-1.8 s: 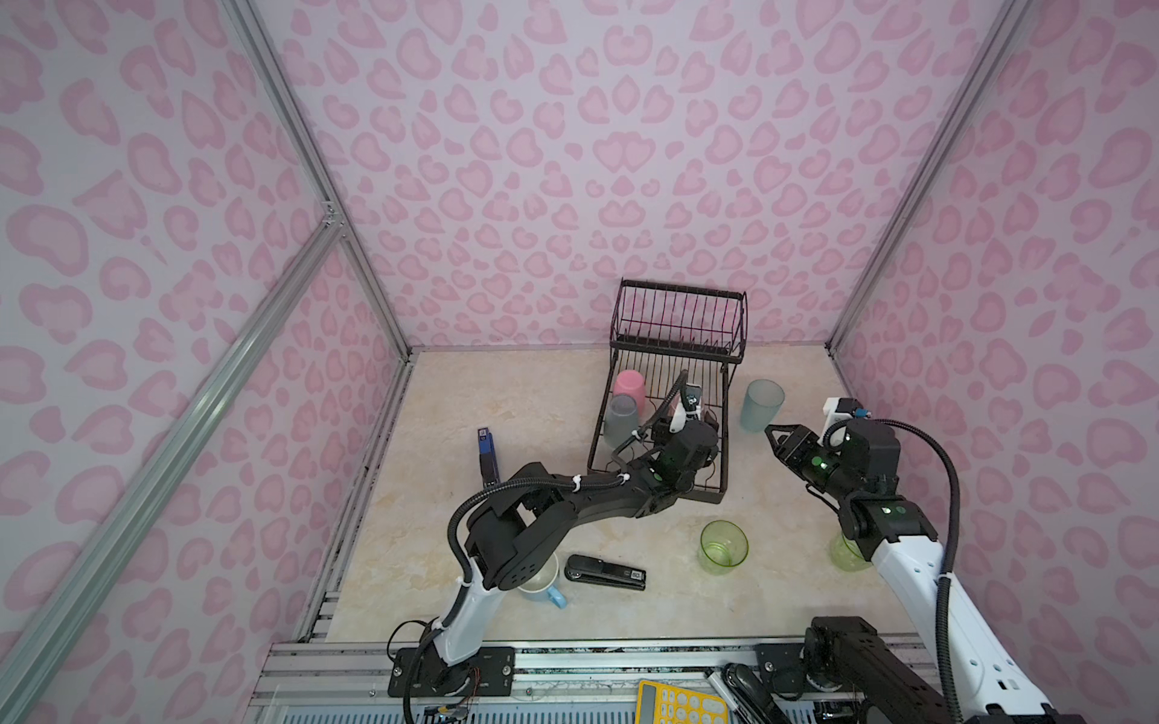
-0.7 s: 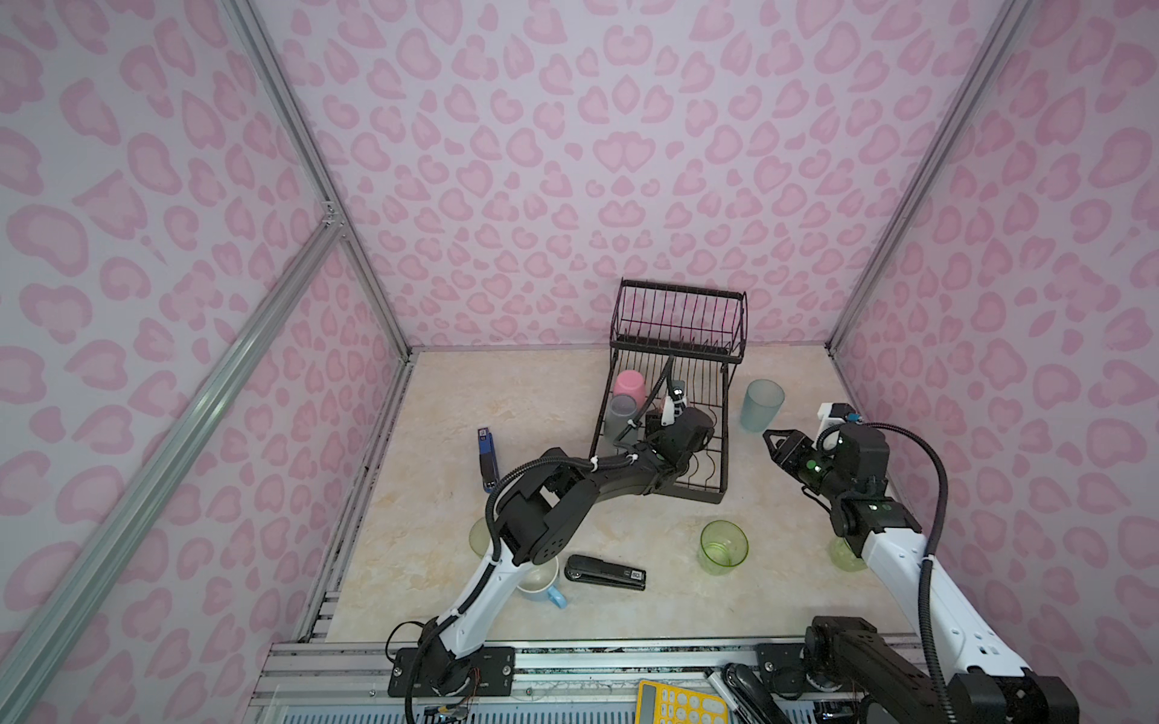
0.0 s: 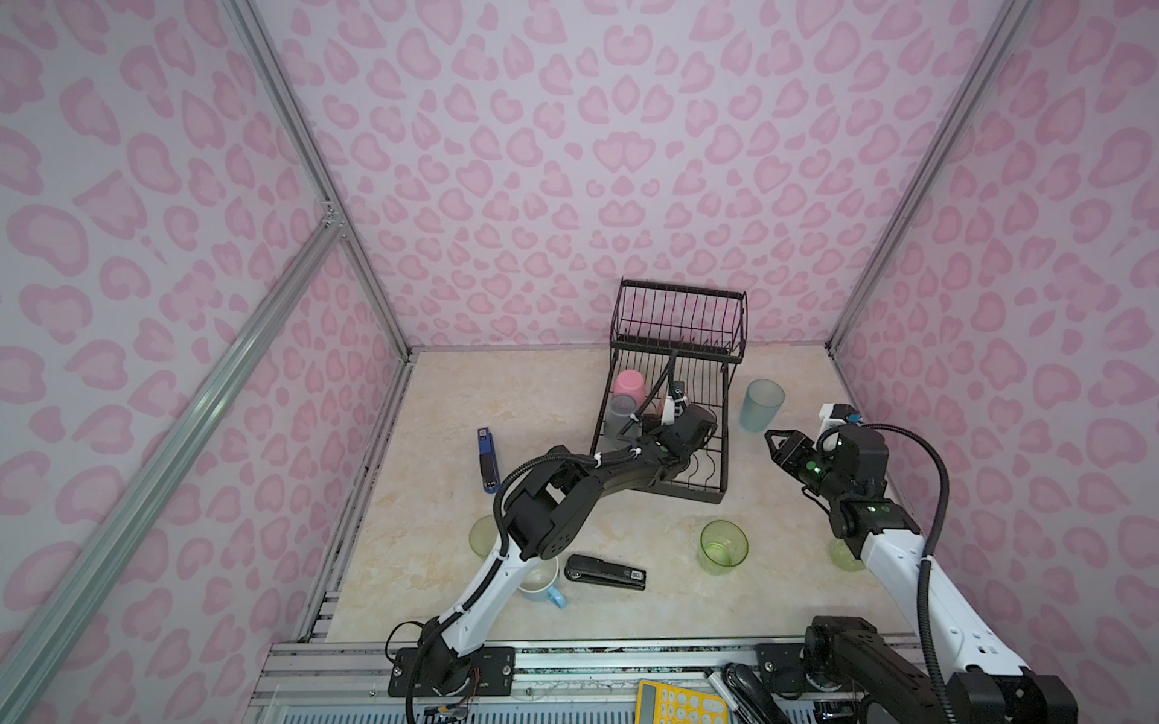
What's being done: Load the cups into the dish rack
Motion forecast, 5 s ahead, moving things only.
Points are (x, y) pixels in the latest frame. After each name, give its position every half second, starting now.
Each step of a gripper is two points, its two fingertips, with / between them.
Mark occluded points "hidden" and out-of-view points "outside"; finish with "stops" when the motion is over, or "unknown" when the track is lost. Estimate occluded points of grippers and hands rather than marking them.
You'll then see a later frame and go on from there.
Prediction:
translucent green cup: (723, 547) (723, 547) (723, 547) (723, 547) (723, 547) hidden hidden (717, 525) (697, 489) (666, 433) (650, 411)
robot's left gripper: (656, 416)/(693, 418) (656, 424)/(697, 428) (665, 419)/(708, 426) (668, 413)/(715, 423) (627, 414)/(677, 423) (575, 428)/(626, 431) (564, 443)/(615, 443) (560, 445)/(609, 441) (561, 446)/(603, 432) (592, 443)/(614, 411) (620, 426)/(622, 385)
robot's right gripper: (768, 433)/(779, 442) (767, 435)/(784, 448) (766, 447)/(785, 459) (747, 474)/(770, 482) (725, 506)/(748, 508) (692, 540)/(714, 536) (693, 553)/(703, 552) (695, 537)/(696, 537) (688, 491)/(689, 490) (658, 438)/(659, 438) (646, 415)/(647, 414)

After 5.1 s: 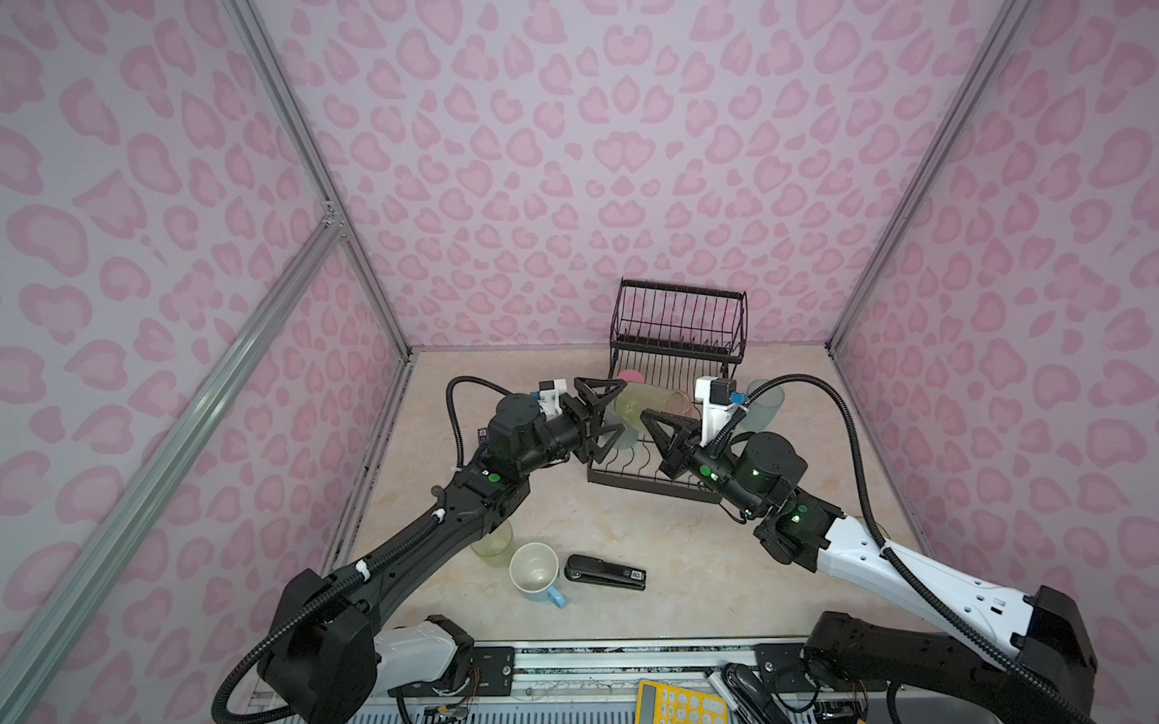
robot's left gripper: (623, 425)/(625, 384) (633, 419)/(635, 382) (637, 411)/(637, 382) (629, 415)/(635, 389) (631, 411)/(655, 395) (662, 422)/(697, 424) (680, 428)/(714, 436) (684, 437)/(718, 445) (690, 435)/(723, 444) (688, 435)/(725, 445) (679, 435)/(723, 447)
robot's right gripper: (643, 414)/(644, 413) (639, 413)/(639, 412) (636, 414)/(637, 414) (642, 415)/(654, 410) (711, 417)/(729, 421) (759, 439)/(779, 447) (767, 456)/(786, 465) (768, 459)/(787, 469) stops

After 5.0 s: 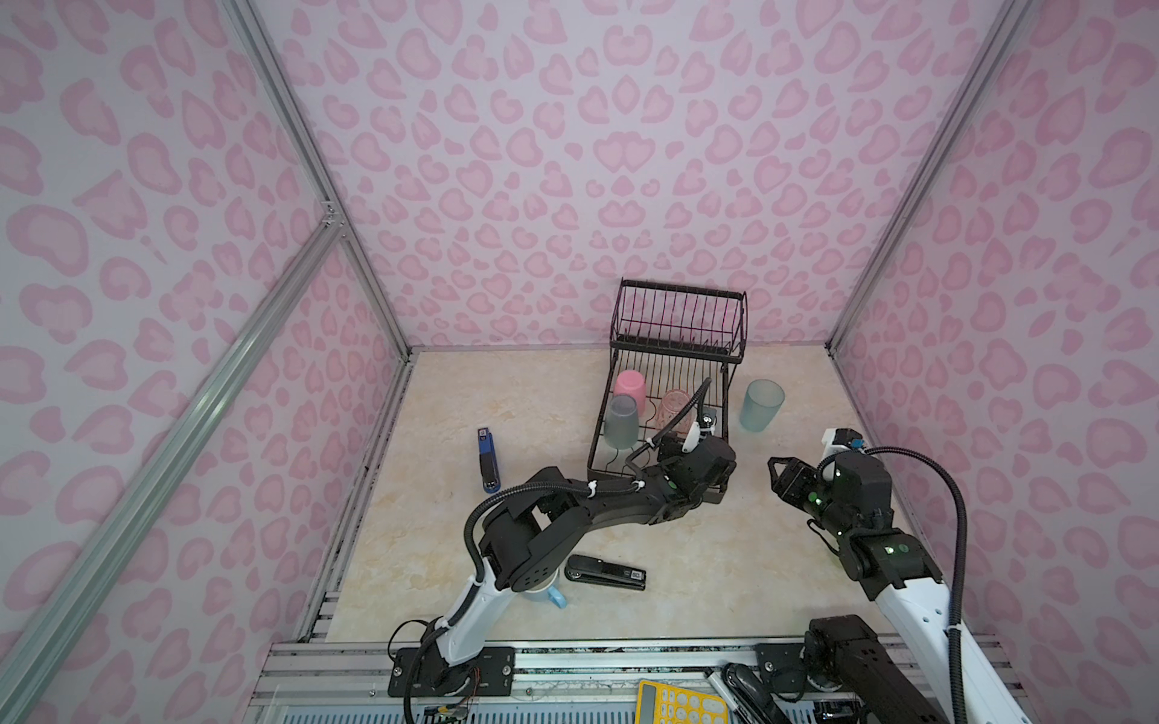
translucent green cup: (858, 545) (858, 545) (858, 545) (858, 545) (858, 545) (858, 545) (857, 536) (853, 514) (819, 458) (753, 424) (711, 417)
robot's left gripper: (679, 435)/(723, 447) (682, 431)/(730, 446) (673, 427)/(723, 444) (653, 445)/(702, 462) (656, 453)/(703, 472) (657, 457)/(703, 477) (653, 455)/(700, 475) (644, 458)/(691, 475) (626, 448)/(674, 456) (602, 445)/(643, 434) (613, 441)/(636, 413)
robot's right gripper: (771, 461)/(792, 472) (788, 464)/(815, 480) (813, 474)/(841, 494) (834, 500)/(862, 524) (834, 511)/(859, 534) (832, 513)/(849, 529) (840, 515)/(842, 516) (841, 497)/(842, 498) (810, 447)/(811, 448) (751, 418)/(751, 418) (688, 411)/(689, 411)

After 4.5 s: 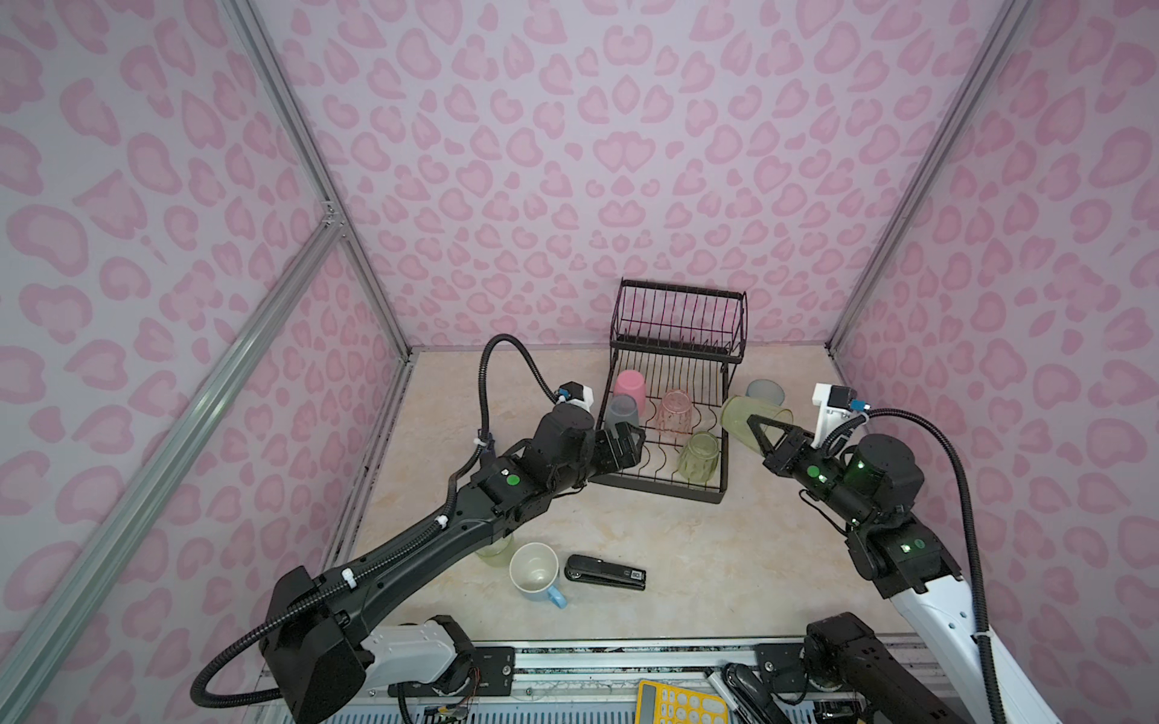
translucent green cup: (753, 424) (711, 417) (669, 410) (649, 405) (646, 406) (642, 413) (638, 422) (648, 431) hidden hidden hidden
robot's left gripper: (602, 445)/(643, 434) (613, 441)/(636, 413) (640, 416)/(648, 384) (640, 405)/(645, 376) (636, 403)/(641, 381) (625, 405)/(635, 386) (623, 407)/(648, 397) (641, 418)/(675, 419) (638, 429)/(673, 433) stops
robot's right gripper: (751, 418)/(751, 418) (688, 411)/(689, 411) (659, 405)/(660, 405) (646, 404)/(647, 404) (643, 406)/(645, 405) (666, 406)/(673, 406) (718, 415)/(729, 418) (747, 436)/(762, 442) (757, 442)/(772, 448) (763, 445)/(778, 451) (762, 451)/(776, 457)

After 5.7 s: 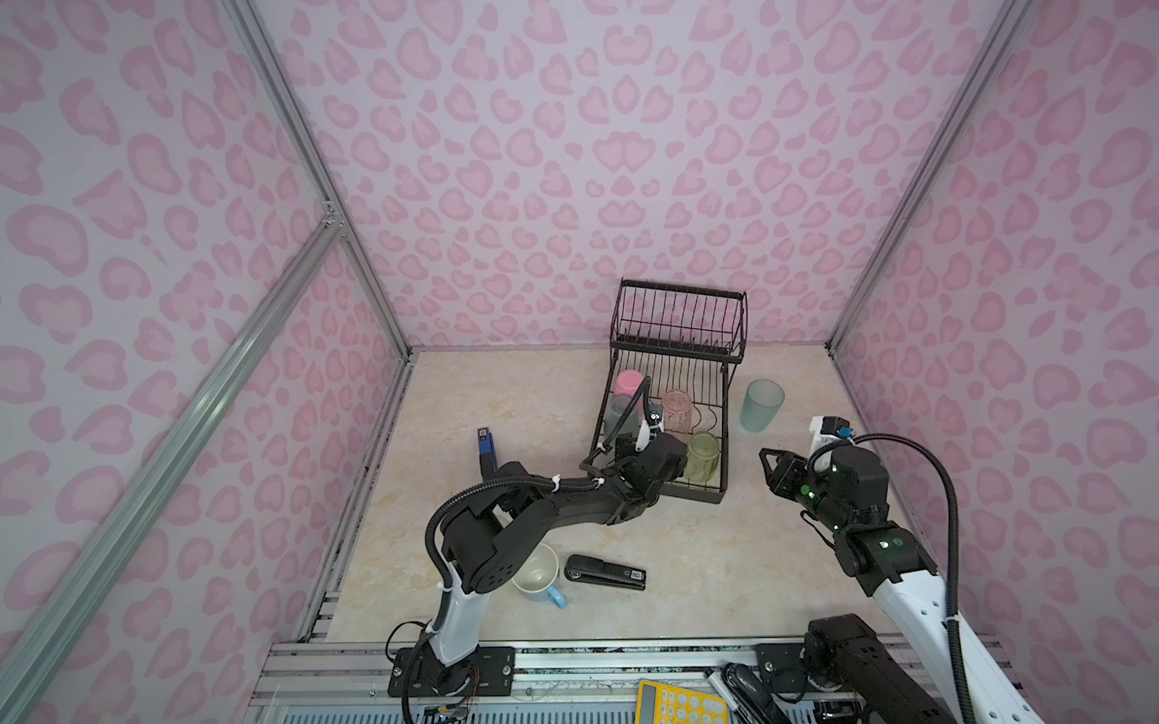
light blue mug: (536, 572) (536, 572) (536, 572) (536, 572) (536, 572) (536, 572) (536, 572) (536, 572) (534, 569) (537, 557) (562, 511)
robot's left gripper: (634, 435)/(676, 441) (631, 420)/(678, 425) (592, 423)/(643, 424) (536, 444)/(585, 439) (516, 502)/(561, 492) (532, 552)/(566, 527) (538, 560)/(564, 536) (540, 566)/(555, 553) (544, 562)/(550, 557) (553, 548)/(556, 545) (569, 516)/(573, 513)
robot's right gripper: (762, 451)/(777, 457) (761, 451)/(776, 457) (763, 433)/(781, 440) (754, 428)/(773, 435) (737, 450)/(757, 453) (737, 460)/(756, 463) stops

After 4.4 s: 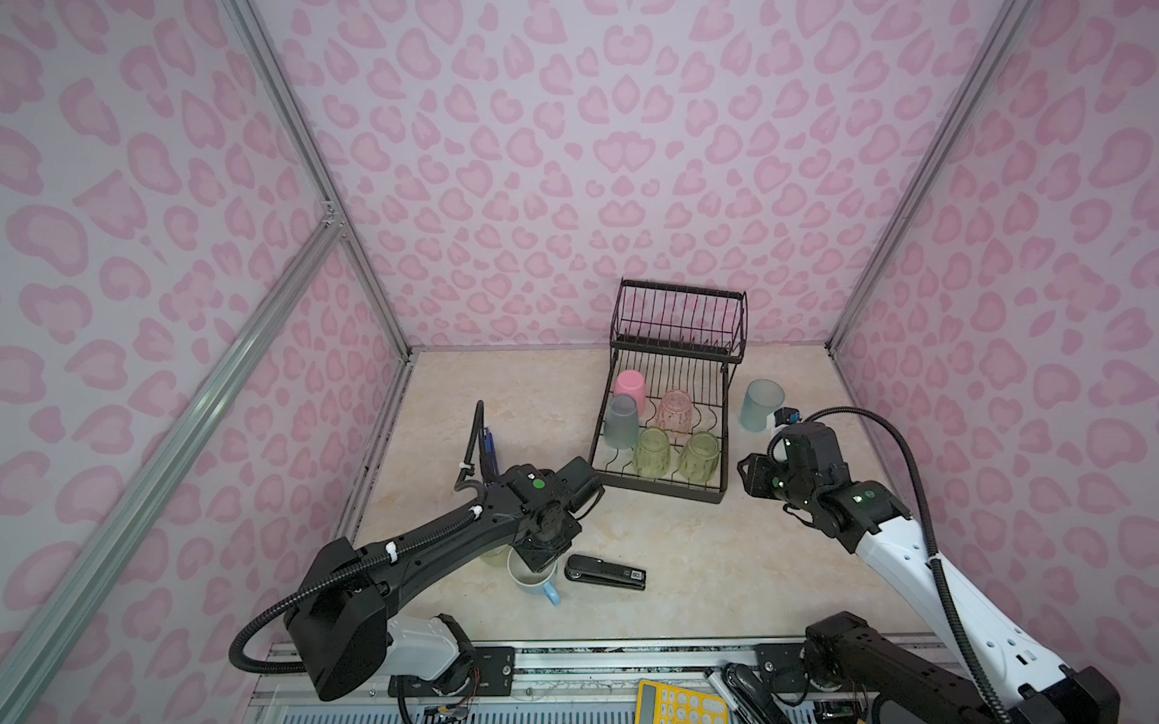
light blue mug: (532, 567) (557, 520) (582, 473) (605, 431) (623, 405) (636, 384) (643, 375) (647, 367) (653, 360) (662, 348) (674, 322)
robot's left gripper: (550, 553)/(553, 550) (565, 526)/(569, 523) (581, 475)/(585, 471) (613, 408)/(616, 404) (630, 385)/(632, 381) (626, 366)/(626, 362) (635, 360)/(635, 357) (636, 357)/(637, 353) (636, 355)/(636, 347) (640, 363)/(642, 342) (636, 377)/(645, 354)
robot's right gripper: (738, 466)/(758, 469) (741, 463)/(761, 466) (738, 454)/(757, 458) (731, 441)/(744, 450) (692, 423)/(699, 435) (670, 396)/(673, 410) (652, 387)/(653, 399) (646, 390)/(646, 396) (649, 384)/(649, 387) (667, 378)/(670, 379) (681, 358)/(684, 359)

